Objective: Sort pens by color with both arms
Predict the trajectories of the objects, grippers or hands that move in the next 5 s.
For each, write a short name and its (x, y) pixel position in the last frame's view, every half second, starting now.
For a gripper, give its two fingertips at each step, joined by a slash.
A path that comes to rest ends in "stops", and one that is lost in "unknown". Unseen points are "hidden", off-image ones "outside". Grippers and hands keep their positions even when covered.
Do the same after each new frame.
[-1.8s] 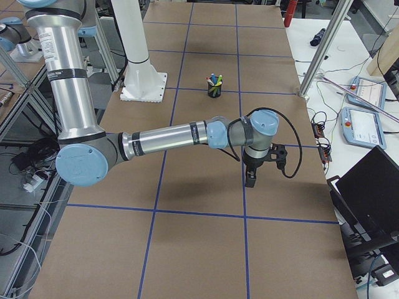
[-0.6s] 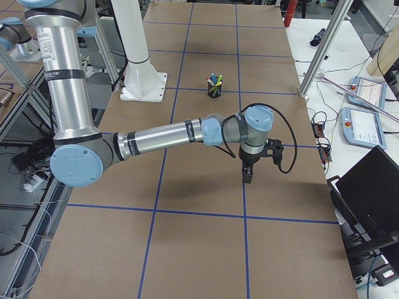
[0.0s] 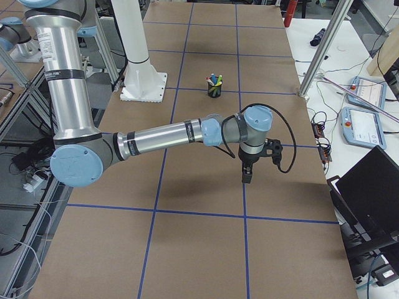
robot's right gripper: (244, 162)/(244, 181) (242, 158)/(243, 177) (236, 136)/(237, 153) (233, 103)/(232, 118) (224, 82)/(221, 95) (219, 69)/(216, 79) (218, 66)/(216, 73) (216, 67)/(216, 73) (214, 69)/(214, 73) (215, 72)/(215, 75) (214, 74)/(215, 76)

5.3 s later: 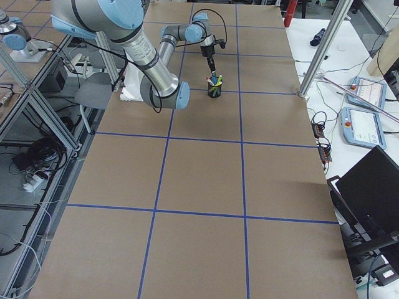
blue marker: (215, 84) (215, 83) (215, 81) (217, 77) (227, 63) (241, 66) (258, 81) (268, 94) (265, 103) (262, 107) (258, 110)
robot's right gripper: (213, 74)/(214, 76) (213, 75)/(214, 77) (213, 75)/(214, 76) (213, 66)/(214, 67) (220, 52)/(220, 53) (243, 58)/(243, 60) (258, 77)/(259, 78) (264, 89)/(265, 91) (258, 97)/(259, 99) (255, 100)/(255, 102) (253, 95)/(255, 102)

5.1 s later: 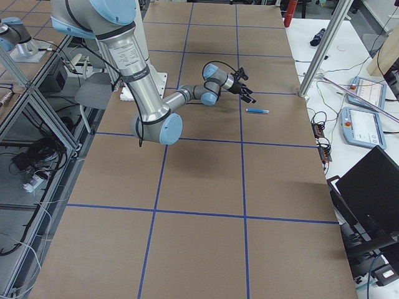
robot's left gripper: outside/(233, 4) (235, 8)/(236, 13) (229, 24)/(232, 30) (219, 39)/(222, 47) (216, 56)/(221, 65) (213, 67)/(217, 76) (211, 71)/(214, 80) (211, 73)/(213, 81) (211, 73)/(213, 81) (211, 75)/(213, 82) (212, 78)/(212, 81)
robot's right gripper: (251, 91)/(255, 101) (249, 96)/(252, 107) (252, 106)/(253, 120) (250, 122)/(249, 139) (247, 131)/(247, 149) (248, 134)/(247, 152) stops

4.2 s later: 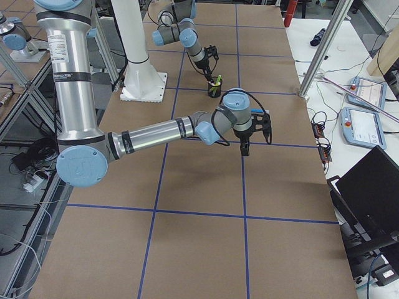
white marker with red cap: (213, 86) (213, 86) (213, 86) (213, 86) (213, 86) (213, 86) (213, 86) (212, 82) (217, 78) (228, 73) (239, 69)
robot's left gripper: (211, 74)/(213, 82) (211, 75)/(213, 82) (212, 79)/(212, 80) (211, 79)/(211, 79) (210, 75)/(211, 82) (209, 75)/(211, 82) (210, 78)/(211, 80) (209, 76)/(210, 78) (212, 67)/(212, 69) (219, 58)/(219, 60) (237, 62)/(237, 63)

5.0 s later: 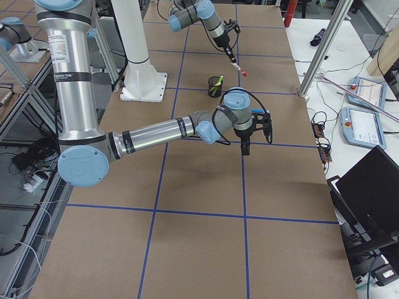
white marker with red cap: (239, 69) (248, 78) (258, 88) (263, 93) hidden hidden hidden (258, 100) stops
robot's left gripper: (237, 62)/(237, 63) (252, 78)/(253, 79) (258, 86)/(258, 87) (257, 86)/(259, 89) (257, 81)/(259, 88) (258, 67)/(260, 73) (251, 45)/(251, 50) (246, 29)/(244, 35) (244, 24)/(242, 30) stops
robot's right gripper: (248, 136)/(248, 153) (249, 135)/(248, 153) (249, 136)/(248, 154) (250, 137)/(249, 155) (251, 134)/(251, 152) (256, 116)/(253, 133) (247, 87)/(244, 101) (230, 70)/(230, 80) (225, 66)/(229, 74) (222, 73)/(227, 79) (220, 75)/(224, 80)

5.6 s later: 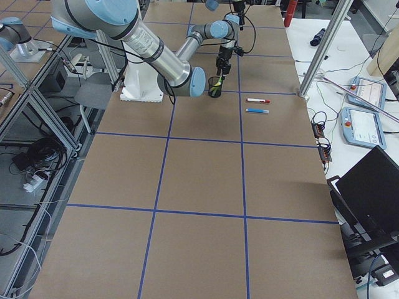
green marker: (217, 85) (217, 85) (218, 84) (220, 82) (222, 79) (234, 75) (248, 71) (262, 67) (269, 71) (268, 77) (263, 84)
robot's right gripper: (218, 76)/(222, 80) (219, 76)/(223, 79) (219, 76)/(223, 79) (221, 78)/(222, 79) (225, 73)/(226, 74) (230, 57)/(231, 59) (243, 50)/(244, 52) (260, 57)/(260, 59) (267, 63)/(267, 65) (261, 71)/(261, 73) (259, 77)/(259, 79)

